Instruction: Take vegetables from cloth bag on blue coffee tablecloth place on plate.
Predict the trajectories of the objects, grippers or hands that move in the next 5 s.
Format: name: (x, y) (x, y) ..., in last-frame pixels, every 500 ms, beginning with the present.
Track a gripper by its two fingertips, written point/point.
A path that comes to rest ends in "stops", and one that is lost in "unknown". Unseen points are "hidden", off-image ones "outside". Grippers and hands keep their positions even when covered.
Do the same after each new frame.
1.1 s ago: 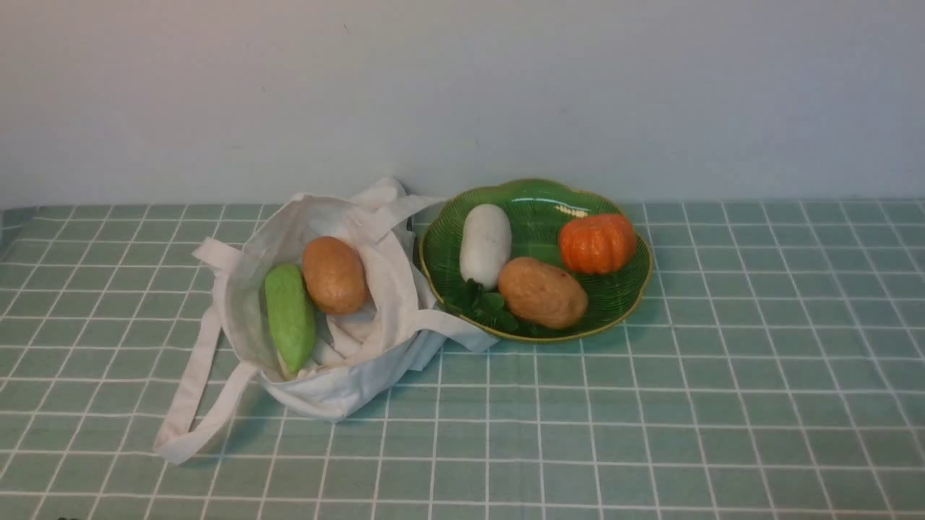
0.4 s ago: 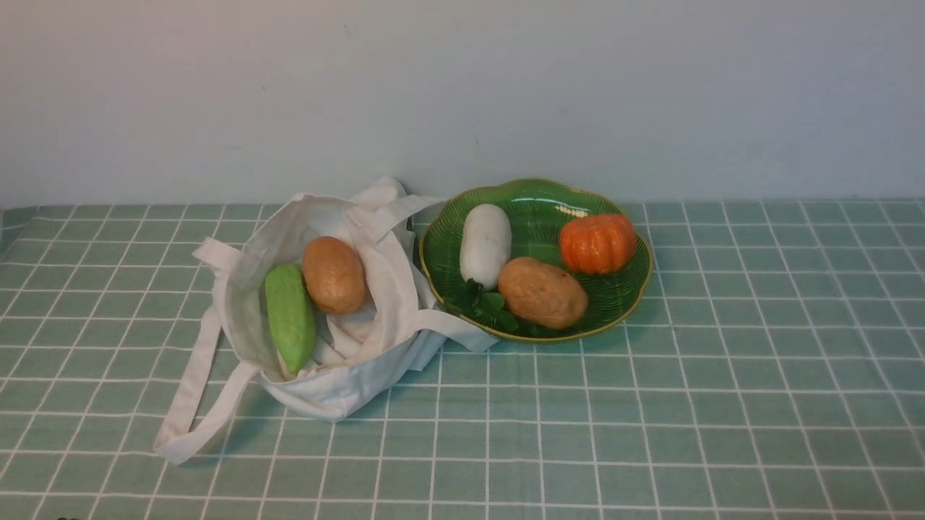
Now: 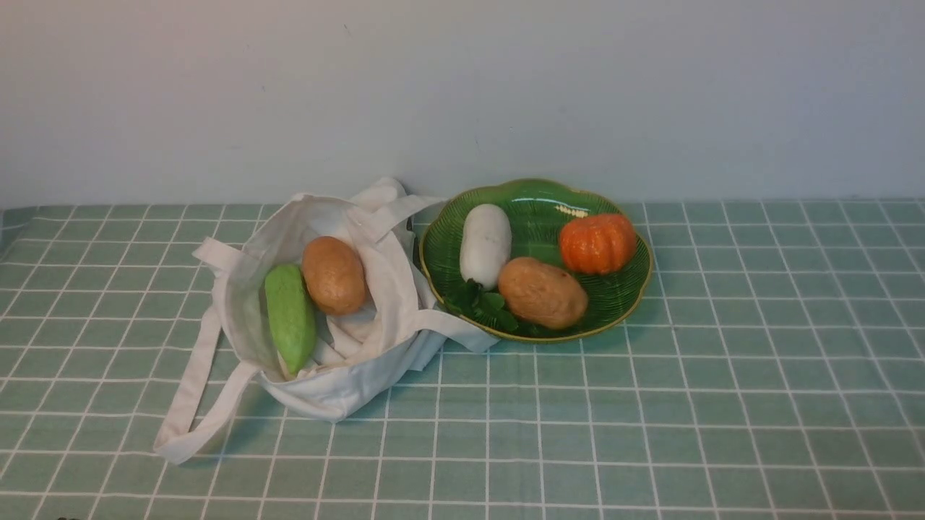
smooth brown potato: (334, 274) (334, 274) (334, 274) (334, 274) (334, 274) (334, 274) (334, 274) (333, 270) (332, 261) (383, 226) (479, 174)
robot's left gripper: outside outside outside (78, 446)/(78, 446) (276, 441)/(276, 441) (305, 291)/(317, 288) (289, 252)/(339, 242) (300, 260)/(347, 252) (324, 263)/(359, 253) (285, 165)/(327, 159) (467, 142)/(508, 136)

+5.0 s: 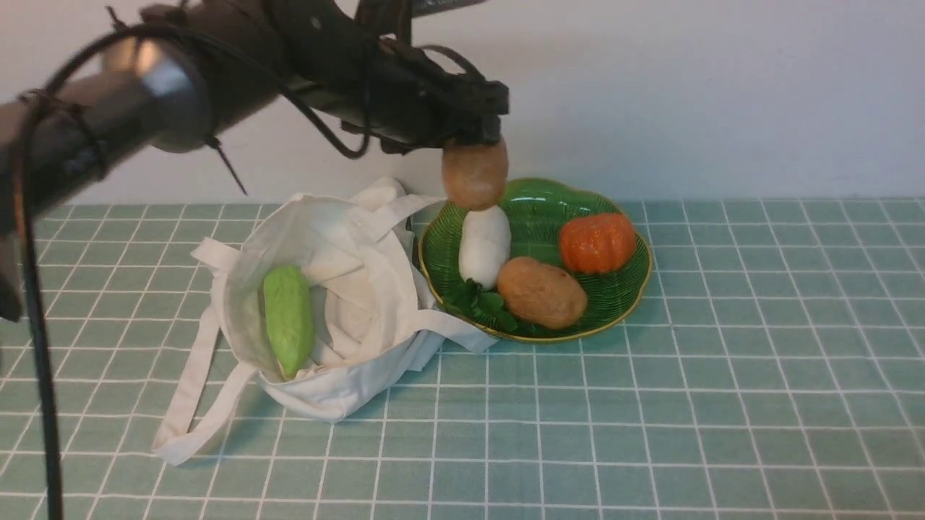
smooth brown potato: (474, 170) (535, 210) (545, 217) stops
robot's left gripper: (452, 136)/(493, 130) (502, 191)/(549, 183) (494, 214)/(537, 210) (389, 151)/(389, 151) (291, 250)/(291, 250) (222, 436)/(222, 436) (216, 456)/(216, 456) (75, 488)/(75, 488) (94, 518)/(94, 518) outside outside

